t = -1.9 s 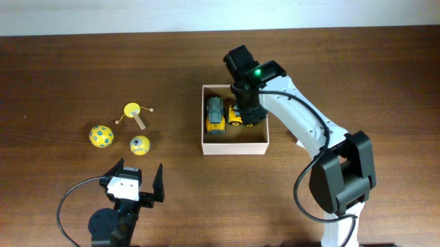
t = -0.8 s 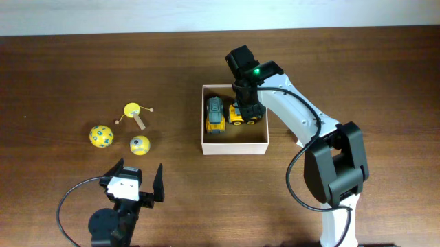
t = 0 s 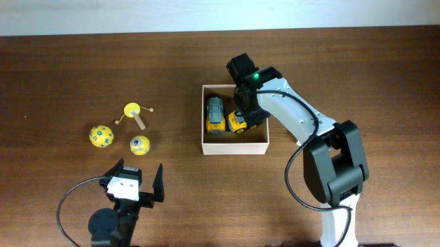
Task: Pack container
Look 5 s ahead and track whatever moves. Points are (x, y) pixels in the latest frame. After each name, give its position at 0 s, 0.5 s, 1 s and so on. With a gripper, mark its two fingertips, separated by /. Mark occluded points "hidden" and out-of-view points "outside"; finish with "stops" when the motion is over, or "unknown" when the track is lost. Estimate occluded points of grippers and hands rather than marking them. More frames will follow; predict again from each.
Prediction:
white cardboard box: (235, 119) (237, 119) (238, 119) (242, 119) (246, 119) stops
yellow and grey toy mixer truck: (215, 115) (217, 115) (218, 115) (222, 115) (225, 115) stops
yellow and grey toy dump truck: (245, 119) (246, 120) (252, 117) (255, 116) (257, 115) (258, 115) (258, 115) (258, 115) (258, 115) (260, 115) (263, 115)
robot's right gripper: (246, 106)/(252, 119) (244, 106)/(256, 113) (247, 108)/(261, 108) (240, 107)/(270, 103) (242, 106)/(265, 101) (243, 106)/(264, 102) (247, 99)/(266, 95) (242, 110)/(242, 110) (240, 112)/(240, 112) (244, 107)/(245, 107) (252, 107)/(252, 107)

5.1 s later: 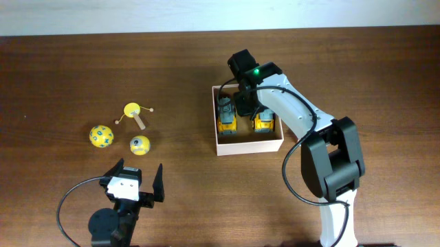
robot's right gripper: (252, 109)/(252, 109) (248, 119)/(248, 119) (252, 117)/(252, 117) (255, 115)/(255, 115) (250, 126)/(250, 126) (253, 133)/(253, 133) (259, 128)/(259, 128) (265, 121)/(265, 121) (261, 125)/(261, 125) (243, 140)/(243, 140) (230, 139)/(230, 139)

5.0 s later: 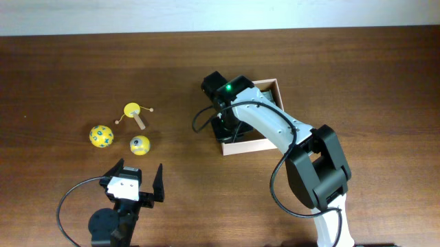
yellow and grey toy dump truck: (269, 108) (267, 110) (261, 113) stops
robot's right gripper: (230, 139)/(230, 139) (223, 132)/(223, 132) (216, 128)/(216, 128) (218, 135)/(218, 135) (230, 128)/(232, 128) (291, 95)/(323, 99) (302, 115)/(331, 123) (300, 137)/(325, 148) (300, 135)/(318, 143) stops

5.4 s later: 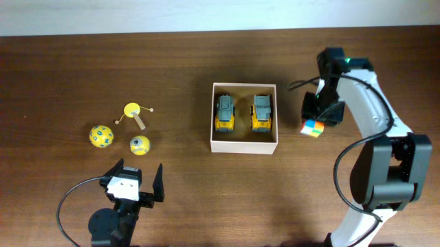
multicolored puzzle cube: (313, 126) (291, 114) (269, 102) (251, 93) (246, 96) (247, 99) (247, 100) (246, 99) (246, 101) (243, 104) (243, 104)
robot's right gripper: (305, 122)/(318, 125) (296, 89)/(311, 91) (254, 88)/(268, 87) (241, 89)/(255, 88) (237, 93)/(250, 92) (238, 97)/(251, 96) (238, 97)/(251, 96) (237, 96)/(251, 95) (238, 97)/(251, 97) (233, 98)/(251, 97) (235, 105)/(256, 102)

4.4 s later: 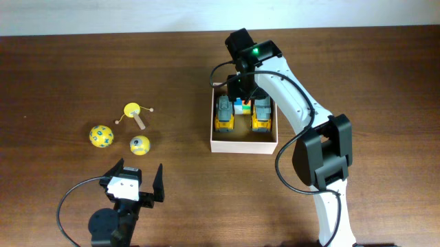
robot's left gripper: (124, 160)/(159, 165) (124, 160)/(159, 165) (124, 160)/(159, 165) (124, 160)/(159, 165) (124, 160)/(159, 165) (136, 162)/(169, 169) (126, 137)/(162, 142) (134, 119)/(167, 119) (117, 129)/(152, 123) (101, 140)/(136, 128) (75, 143)/(107, 126)
robot's right gripper: (233, 98)/(251, 97) (235, 103)/(254, 101) (236, 91)/(268, 87) (338, 60)/(382, 76) (387, 87)/(427, 109) (367, 113)/(405, 131) stops

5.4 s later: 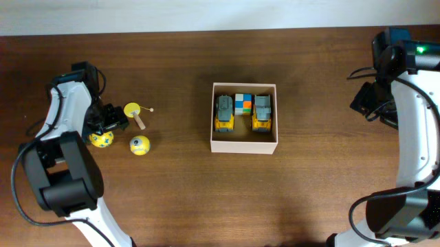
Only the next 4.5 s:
white cardboard box: (244, 118) (244, 118) (244, 118) (244, 118) (244, 118) (244, 118) (244, 118) (244, 118) (241, 119) (233, 120)
yellow ball with blue marks: (101, 136) (101, 136) (100, 135) (106, 136) (111, 122) (148, 108) (205, 106) (241, 124) (231, 124) (210, 123)
robot's left gripper: (92, 144)/(123, 131) (93, 147)/(120, 134) (94, 141)/(111, 132) (102, 140)/(115, 132) (104, 129)/(117, 122) (132, 87)/(143, 82) (207, 107)/(218, 113) (238, 115)/(249, 128) (231, 120)/(240, 130) (206, 117)/(219, 128)

